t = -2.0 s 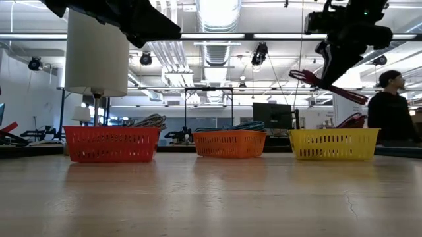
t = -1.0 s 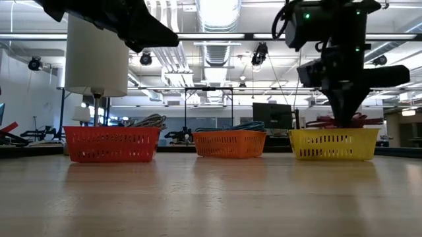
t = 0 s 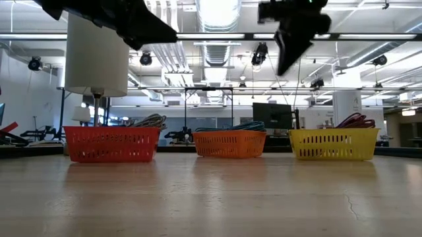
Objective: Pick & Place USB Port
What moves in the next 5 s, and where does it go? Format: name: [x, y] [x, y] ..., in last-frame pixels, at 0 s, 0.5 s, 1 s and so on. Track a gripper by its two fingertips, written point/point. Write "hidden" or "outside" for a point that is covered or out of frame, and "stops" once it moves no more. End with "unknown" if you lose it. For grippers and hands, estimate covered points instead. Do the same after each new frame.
robot's left gripper: [175, 38]/[175, 35] [147, 28]/[146, 25] [131, 30]/[129, 26] [118, 31]/[115, 26] [106, 35]/[103, 31] [106, 45]/[102, 41] [106, 57]/[103, 54] [106, 61]/[103, 58] stops
robot's right gripper: [283, 78]/[281, 77] [275, 44]/[273, 46] [296, 34]/[294, 36] [316, 39]/[314, 41] [328, 40]/[326, 42] [331, 53]/[329, 55] [328, 62]/[327, 64] [327, 66]/[325, 68] stops

